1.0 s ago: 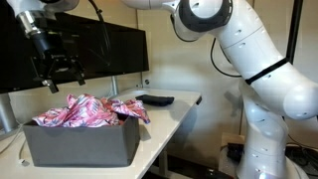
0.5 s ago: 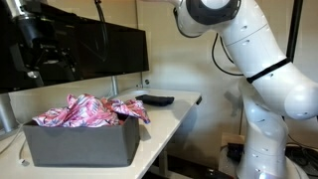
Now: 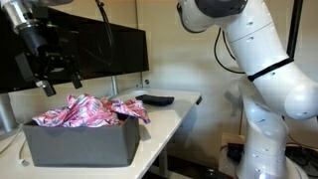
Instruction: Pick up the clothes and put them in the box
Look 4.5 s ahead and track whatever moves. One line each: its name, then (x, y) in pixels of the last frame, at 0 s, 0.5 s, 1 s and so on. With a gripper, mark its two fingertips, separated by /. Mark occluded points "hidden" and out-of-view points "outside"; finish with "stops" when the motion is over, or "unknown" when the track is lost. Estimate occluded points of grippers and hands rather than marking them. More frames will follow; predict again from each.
pink floral garment: (90, 112) (90, 112) (94, 114) (98, 114) (102, 113) (101, 113) (98, 112) stops
gripper: (79, 87)/(54, 95) (90, 99)/(79, 104) (99, 109)/(97, 110) (111, 118)/(109, 119) (115, 122)/(113, 123) (115, 118)/(110, 123) (101, 102)/(86, 111) (93, 89)/(72, 96) (98, 76)/(78, 79) (102, 70)/(82, 72)

